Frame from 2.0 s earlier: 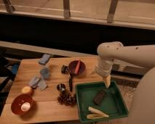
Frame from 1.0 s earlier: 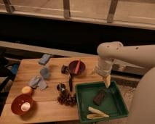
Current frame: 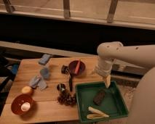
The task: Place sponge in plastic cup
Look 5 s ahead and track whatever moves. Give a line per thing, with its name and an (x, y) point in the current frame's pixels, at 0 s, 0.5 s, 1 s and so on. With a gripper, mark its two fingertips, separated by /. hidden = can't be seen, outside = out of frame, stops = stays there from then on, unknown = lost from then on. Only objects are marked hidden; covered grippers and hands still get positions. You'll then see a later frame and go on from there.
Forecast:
robot's right gripper: (92, 76)/(108, 86) (90, 74)/(107, 84) (74, 71)/(91, 77) (73, 71)/(91, 77) (67, 67)/(84, 73) (55, 63)/(72, 68) (52, 61)/(68, 67) (50, 58)/(66, 64) (40, 53)/(56, 57) (37, 51)/(53, 55) (36, 50)/(51, 56)

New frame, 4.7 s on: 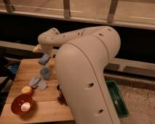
blue sponge: (45, 59) (45, 59) (45, 60) (43, 60) (43, 58) (43, 57) (42, 58) (43, 65) (43, 69) (43, 70) (45, 71)
robot's right gripper: (37, 51)/(53, 55) (36, 50)/(50, 56) (39, 52)/(53, 58) (43, 54)/(51, 58) (48, 56)/(49, 57) (49, 54)/(50, 55) (47, 52)/(48, 53) (49, 62)/(50, 62) (49, 66)/(50, 66) (47, 67)/(51, 69) (43, 63)/(54, 69)

